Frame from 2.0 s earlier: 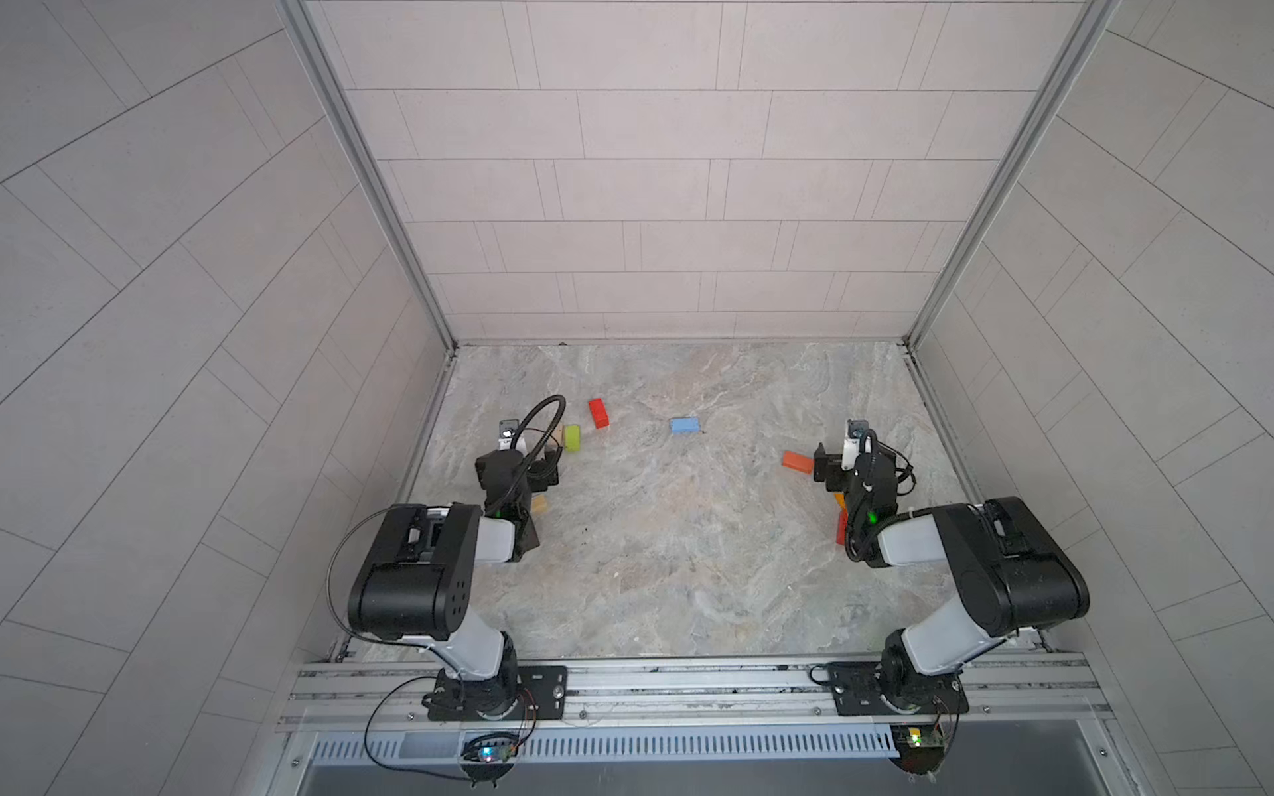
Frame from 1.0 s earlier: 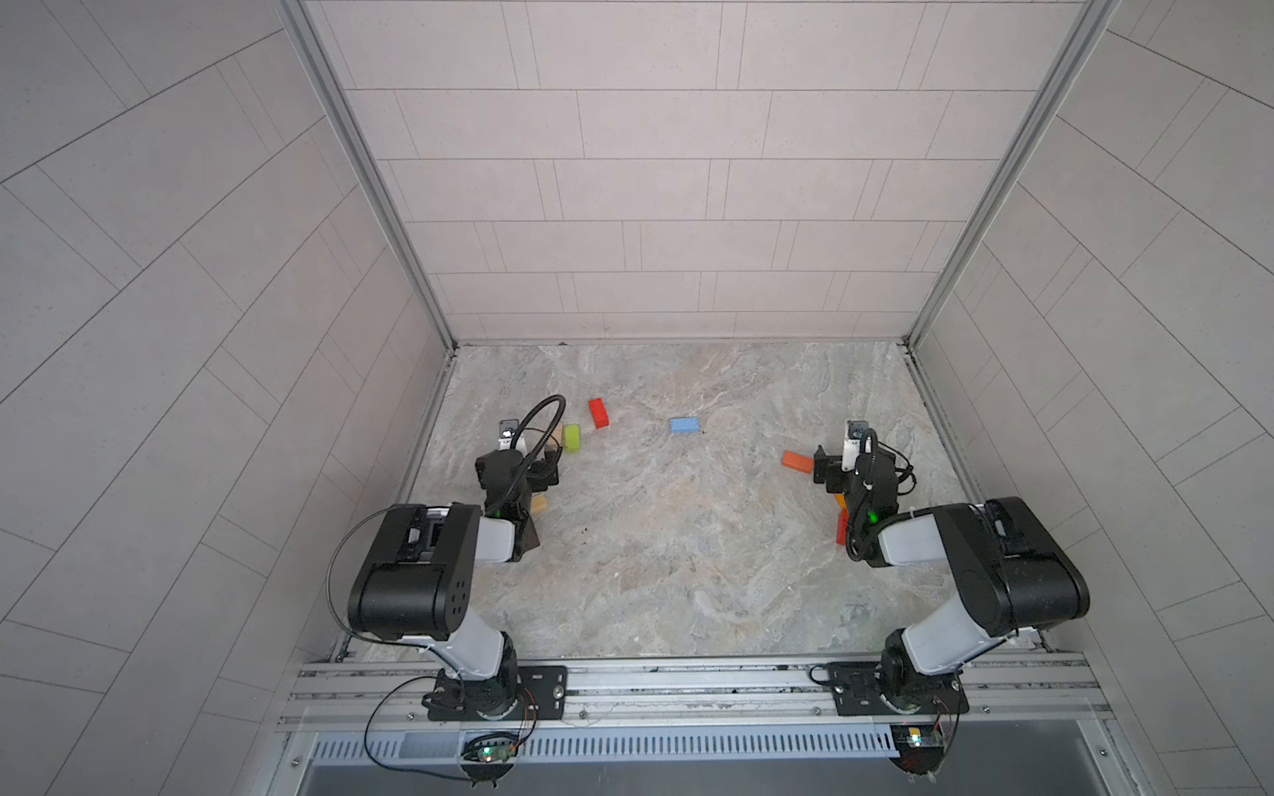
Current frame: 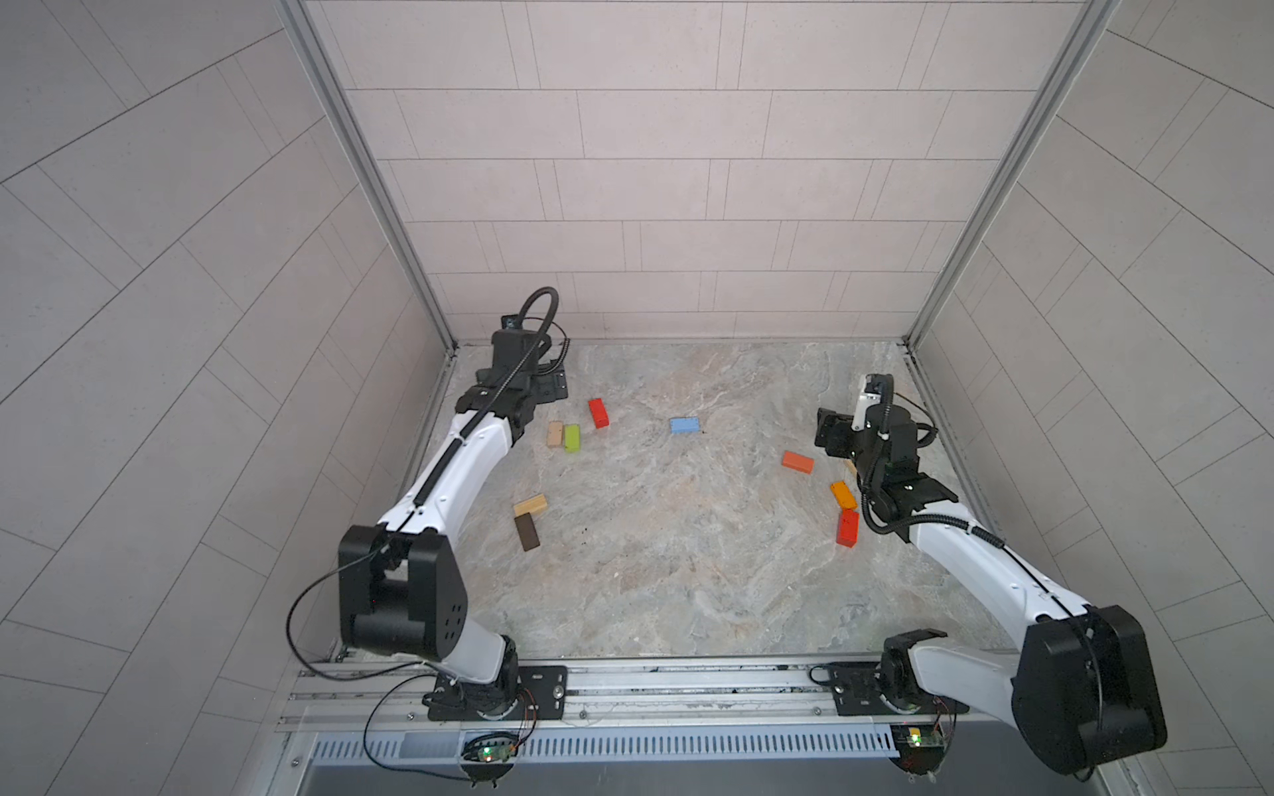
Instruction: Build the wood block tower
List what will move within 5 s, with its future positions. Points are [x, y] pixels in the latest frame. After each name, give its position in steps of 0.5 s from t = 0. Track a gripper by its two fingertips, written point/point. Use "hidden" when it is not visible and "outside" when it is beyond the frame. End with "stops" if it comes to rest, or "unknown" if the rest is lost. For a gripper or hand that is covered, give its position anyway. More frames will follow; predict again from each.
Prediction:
green block: [571, 438] [571, 438] [571, 438] [571, 438] [571, 438] [574, 437] [605, 446] hidden hidden [669, 496] [669, 496]
left gripper: [484, 384]/[563, 384] [536, 430]/[587, 429] [549, 428]/[597, 426] [551, 432]/[595, 430] [553, 436]/[591, 434] [561, 438]/[585, 436] [595, 449]/[613, 447] [648, 491]/[666, 491] [658, 501]/[678, 501] [640, 500]/[701, 498] [615, 501]/[672, 499]
right gripper: [822, 414]/[818, 442] [783, 434]/[783, 460] [774, 437]/[778, 463] [768, 438]/[774, 464] [764, 437]/[770, 462] [761, 436]/[768, 462] [767, 437]/[772, 463] [791, 455]/[793, 481] [793, 458]/[794, 485] [787, 459]/[791, 486] [752, 439]/[761, 463]

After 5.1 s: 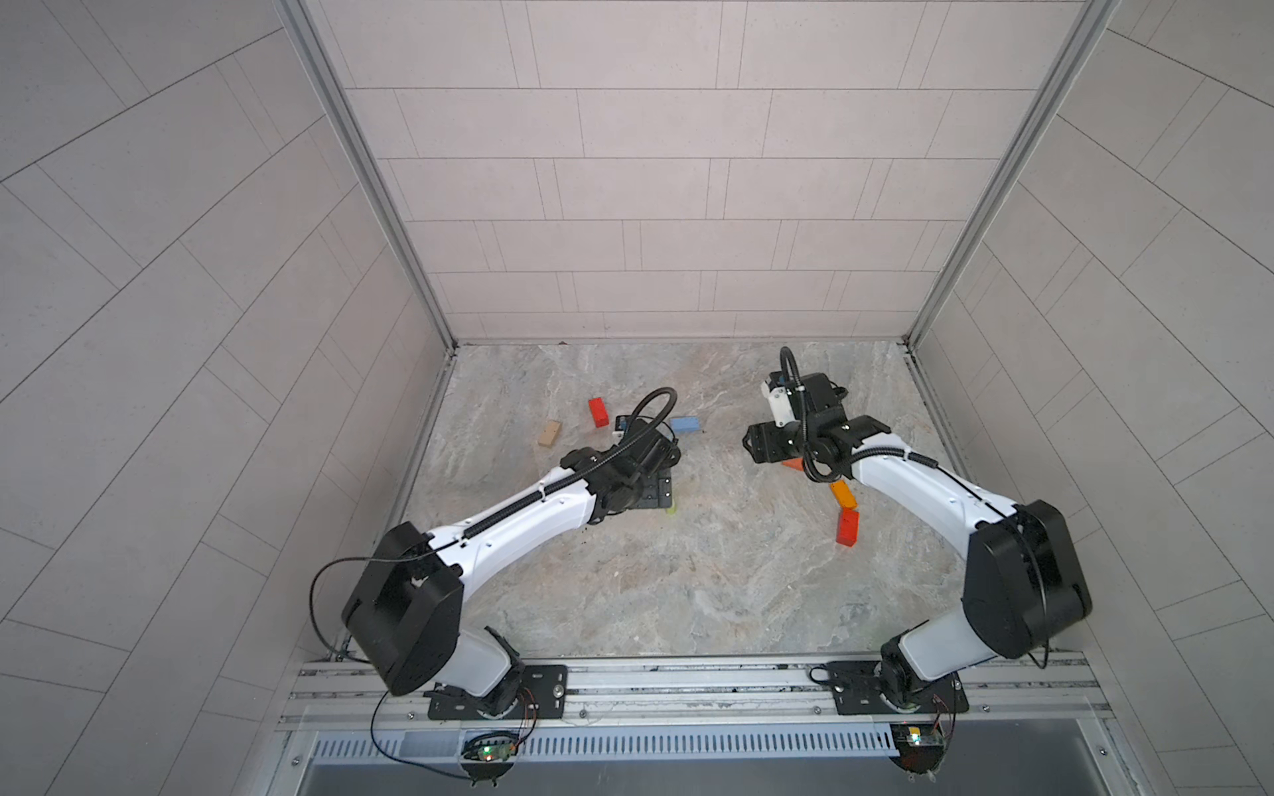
left gripper: [611, 501]/[667, 499] [581, 518]/[626, 518] stops
right gripper: [746, 436]/[757, 460] [698, 408]/[704, 430] [690, 400]/[695, 420] [688, 398]/[692, 416] [690, 407]/[695, 425] [688, 423]/[698, 445] [679, 420]/[690, 441] [653, 432]/[667, 450] [655, 432]/[669, 450] [666, 426]/[678, 442] [667, 428]/[681, 442]

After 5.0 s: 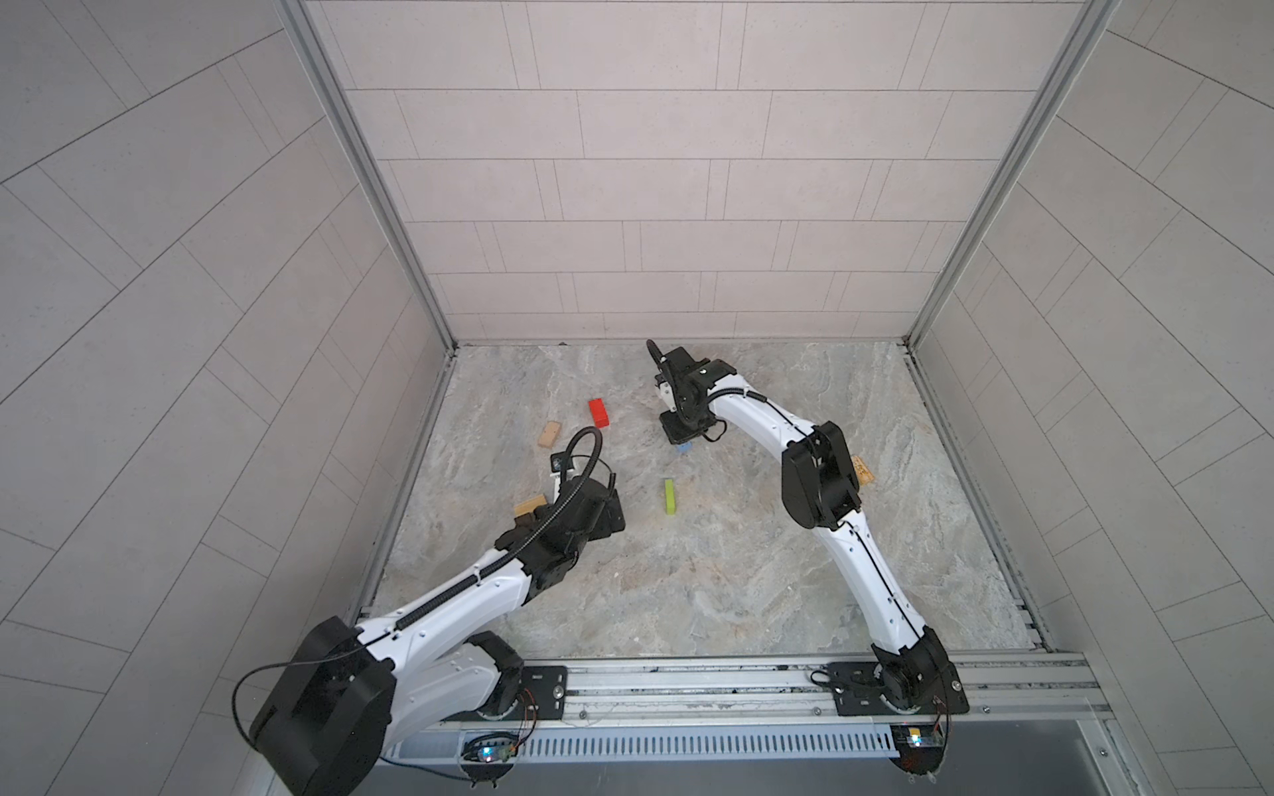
blue block: [681, 440] [690, 448] [697, 448] hidden hidden [697, 454] [697, 454] [696, 454] [694, 454] [692, 457] [692, 467]
left gripper: [575, 519]/[619, 519] [602, 479]/[629, 490] [656, 436]/[671, 458] [692, 437]/[703, 459] [690, 434]/[701, 456] [688, 432]/[698, 450] [683, 430]/[695, 445] [682, 435]/[695, 442] [685, 443]/[699, 442] [684, 447]/[699, 445] [683, 457]/[702, 455]
right gripper: [667, 428]/[681, 442] [680, 437]/[693, 449] [695, 444]/[701, 454] [702, 444]/[704, 456] [699, 444]/[701, 456] [696, 444]/[698, 456] [694, 445]/[696, 456] [693, 446]/[695, 456] [693, 445]/[695, 456] [706, 445]/[709, 457] [747, 455]/[754, 469]

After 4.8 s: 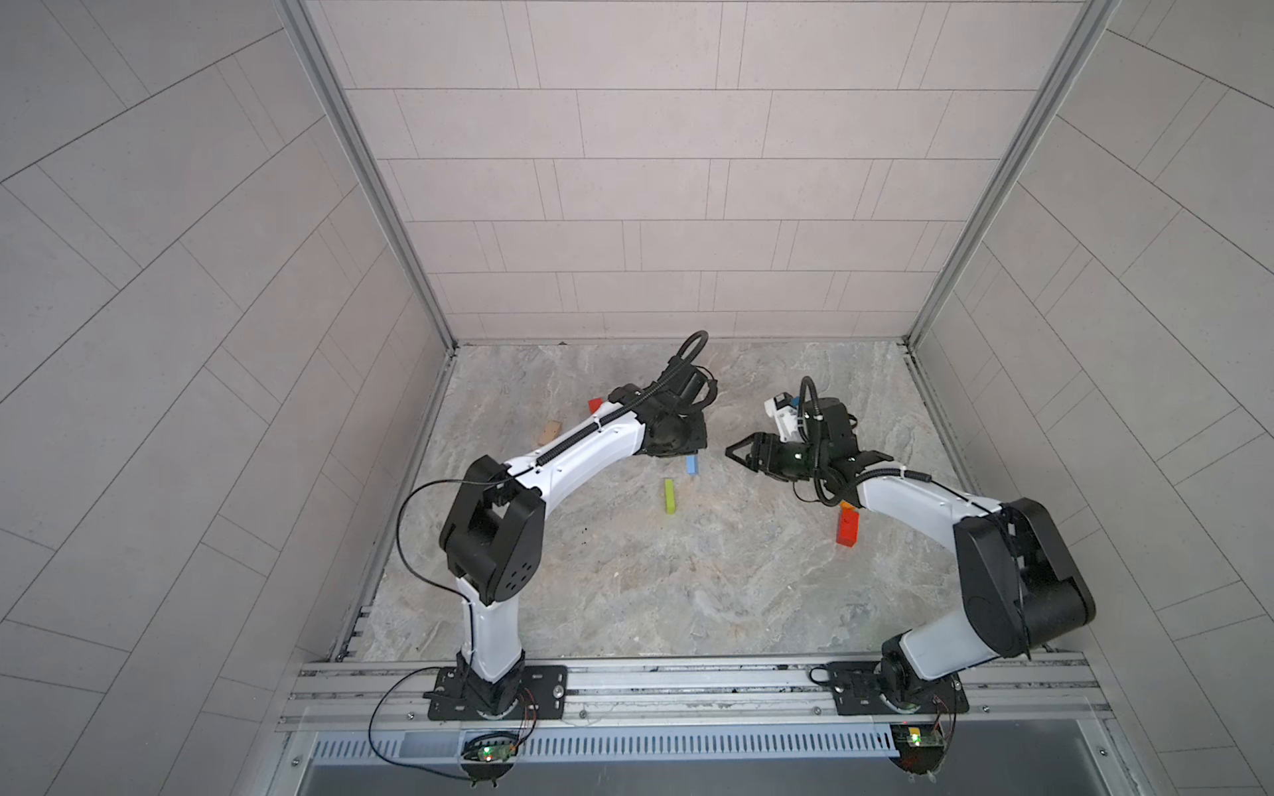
blue block: [691, 462] [692, 476] [689, 488] stops
left gripper: [683, 452]/[701, 450] [682, 466]/[702, 464] [678, 478]/[699, 476] [677, 481]/[701, 479] [675, 483]/[702, 481] [660, 484]/[696, 482] [642, 484]/[688, 482] [628, 486]/[680, 483] [635, 497]/[675, 492] [643, 502]/[673, 496] [651, 499]/[673, 493]
right gripper: [727, 448]/[731, 458] [766, 462]/[776, 479] [772, 464]/[782, 482] [771, 464]/[782, 482] [771, 464]/[782, 482] [776, 464]/[787, 483] [783, 465]/[793, 484] stops

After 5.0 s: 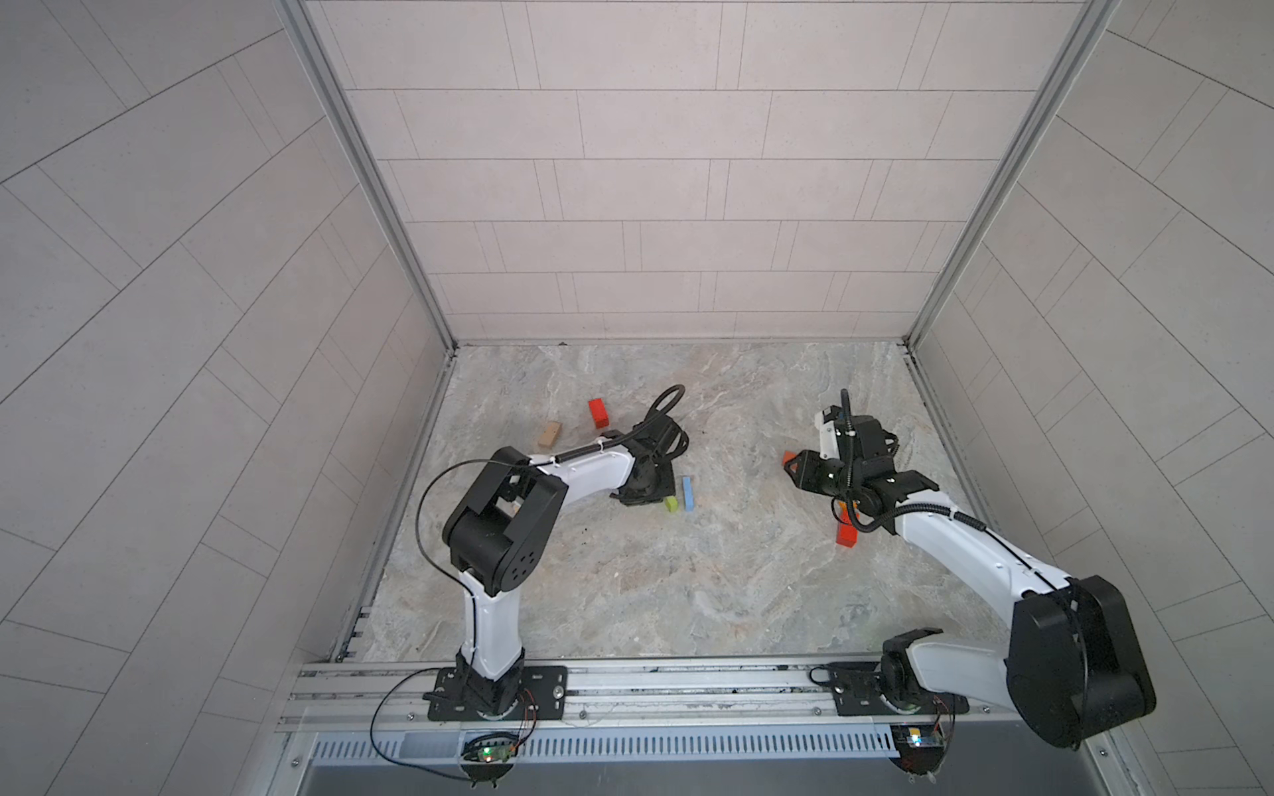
left gripper: [651, 499]/[673, 494] [653, 499]/[675, 493] [654, 498]/[676, 492] [636, 486]/[667, 480] [609, 492]/[647, 486] [572, 508]/[612, 502] [569, 515]/[609, 510] [569, 519]/[609, 515] [569, 519]/[609, 515] [567, 522]/[606, 518] [558, 532]/[598, 528]
right gripper: [786, 464]/[796, 484] [786, 464]/[796, 484] [786, 464]/[796, 484] [782, 461]/[790, 482] [788, 451]/[788, 476] [781, 440]/[777, 466] [778, 441]/[773, 464] [778, 445]/[772, 464] [779, 451]/[773, 467] [764, 450]/[761, 467] [723, 457]/[723, 475]

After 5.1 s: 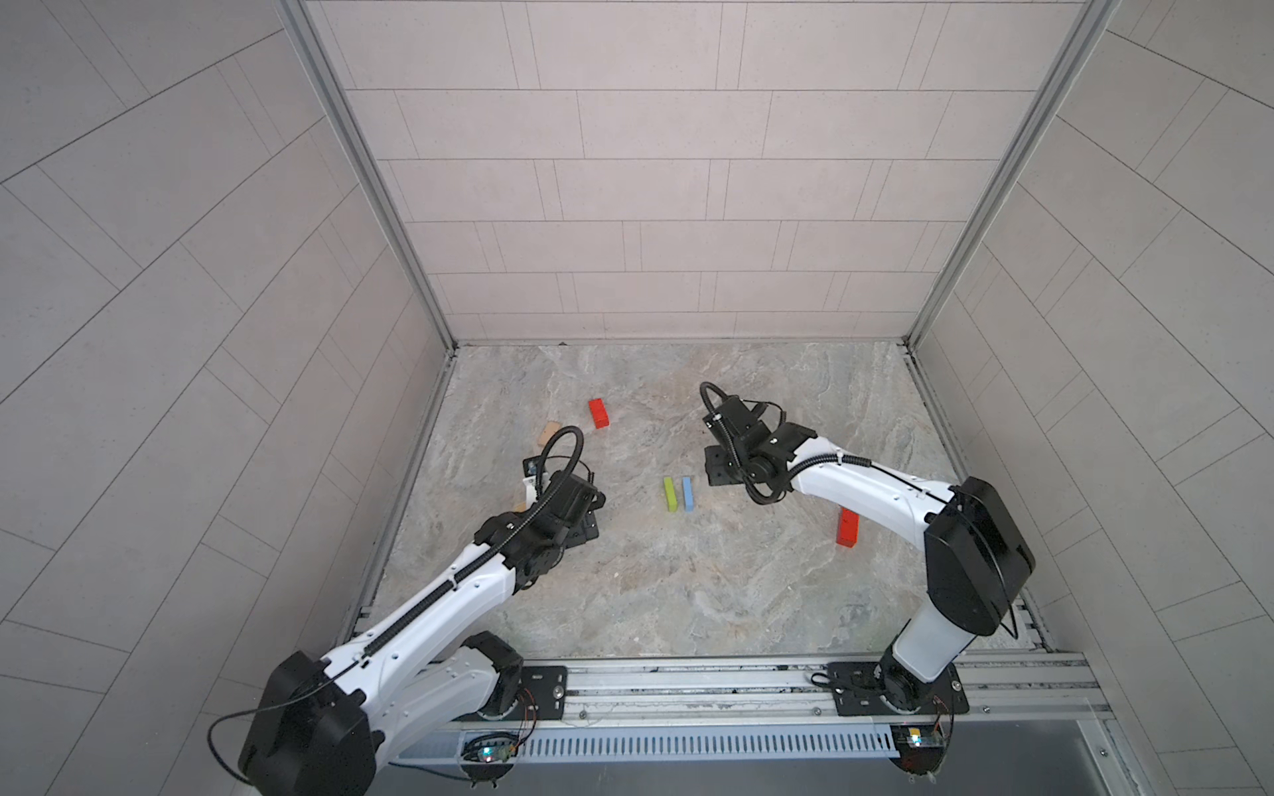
left gripper: [555, 535]/[595, 531] [547, 543]/[587, 539] [547, 545]/[587, 541] [547, 545]/[587, 541] [547, 545]/[587, 541] [547, 545]/[587, 541] [547, 544]/[587, 540] [543, 516]/[585, 512] [540, 466]/[586, 461] [531, 448]/[582, 446] [519, 435]/[567, 433]
right gripper: [709, 464]/[711, 482] [673, 484]/[675, 499] [661, 490]/[663, 505] [659, 490]/[661, 505] [659, 490]/[661, 505] [657, 487]/[659, 507] [657, 482]/[660, 506] [676, 476]/[681, 504] [693, 494]/[707, 522] [693, 515]/[719, 544] [686, 523]/[717, 552]

